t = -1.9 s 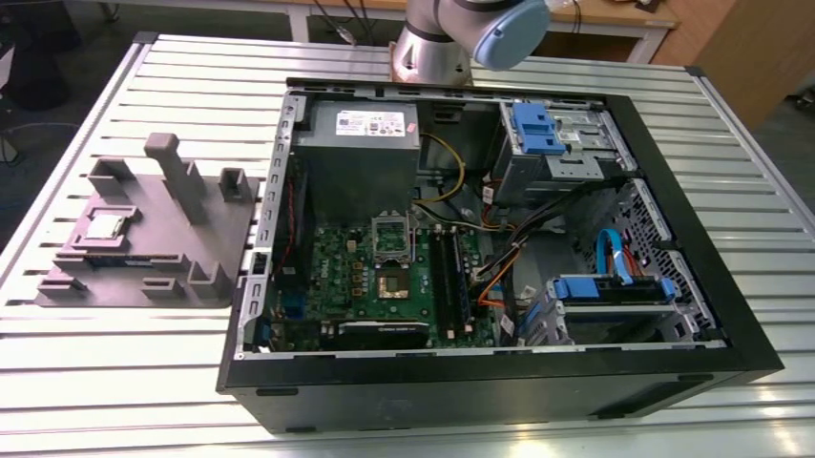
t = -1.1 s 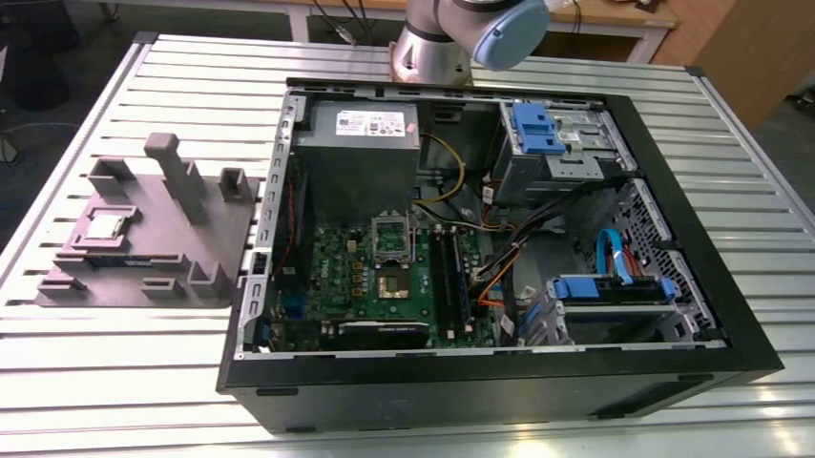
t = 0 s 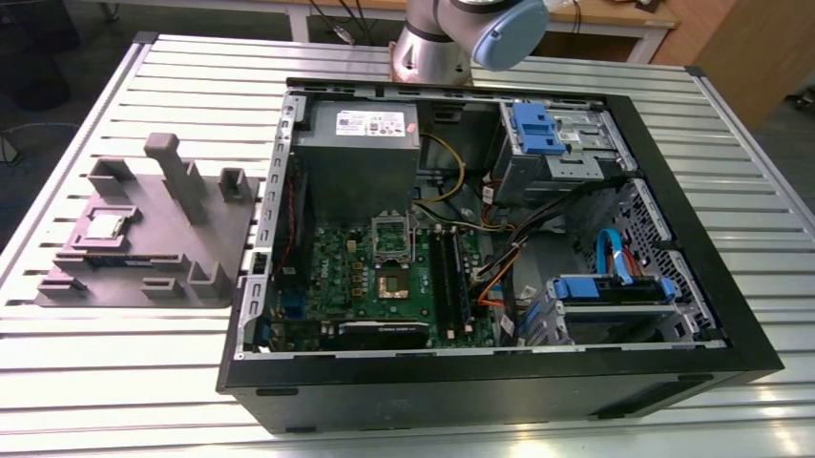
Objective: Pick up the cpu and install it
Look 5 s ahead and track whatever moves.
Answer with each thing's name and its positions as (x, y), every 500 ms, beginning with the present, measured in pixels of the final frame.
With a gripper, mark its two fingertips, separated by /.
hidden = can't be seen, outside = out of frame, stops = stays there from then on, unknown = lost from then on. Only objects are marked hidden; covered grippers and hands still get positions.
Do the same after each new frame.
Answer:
gripper: outside outside (0, 138)/outside (7, 138)/outside (21, 138)/outside (31, 141)/outside (33, 143)/outside (35, 145)/outside stops

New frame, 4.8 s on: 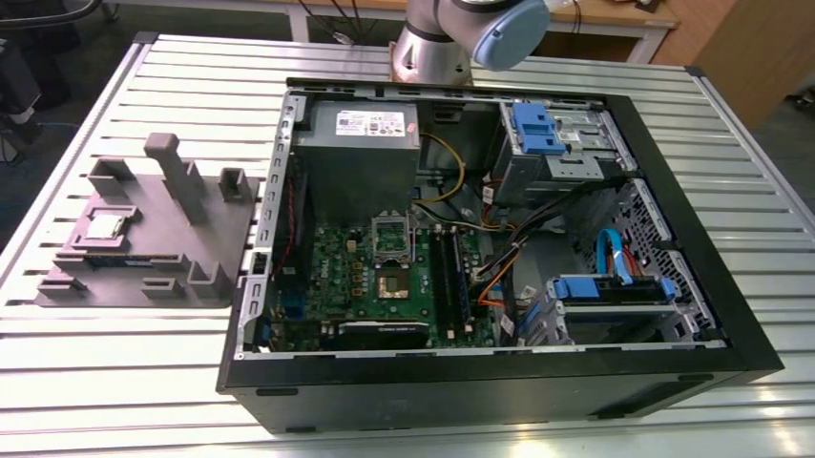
gripper: (38, 148)/outside (40, 148)/outside (41, 149)/outside (42, 150)/outside (44, 152)/outside (44, 152)/outside (44, 152)/outside (53, 154)/outside (63, 158)/(9, 156) (68, 163)/(14, 163) (71, 167)/(18, 167)

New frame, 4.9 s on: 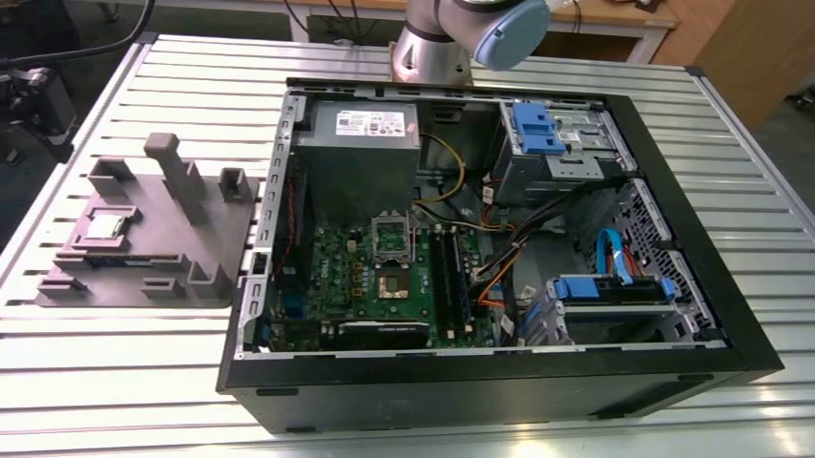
gripper: (71, 167)/(17, 167) (74, 170)/(21, 171) (76, 173)/(23, 174) (79, 177)/(27, 178) (83, 182)/(31, 182) (84, 183)/(33, 184) (84, 183)/(33, 184) (86, 186)/(35, 186) (94, 191)/(44, 192) (103, 196)/(54, 197) (104, 197)/(55, 198)

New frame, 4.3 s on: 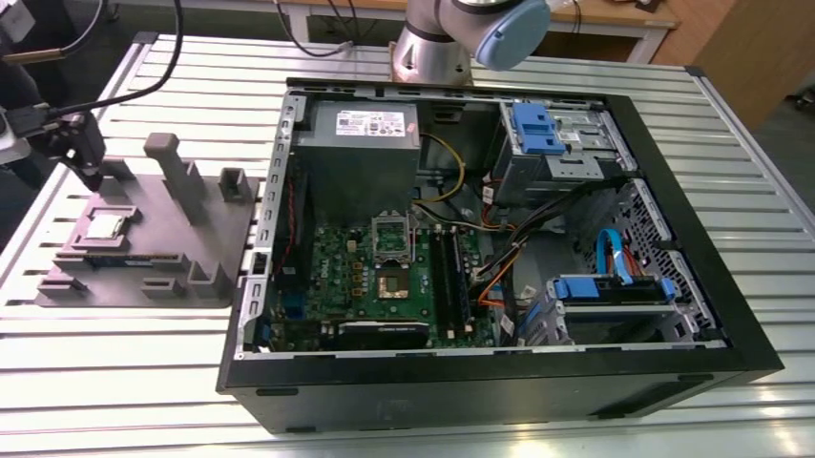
gripper: (101, 194)/(51, 195) (104, 197)/(55, 198) (104, 198)/(55, 198) (105, 200)/(56, 200) (108, 205)/(60, 205) (114, 209)/(66, 210) (118, 215)/(71, 215) (122, 221)/(75, 221) stops

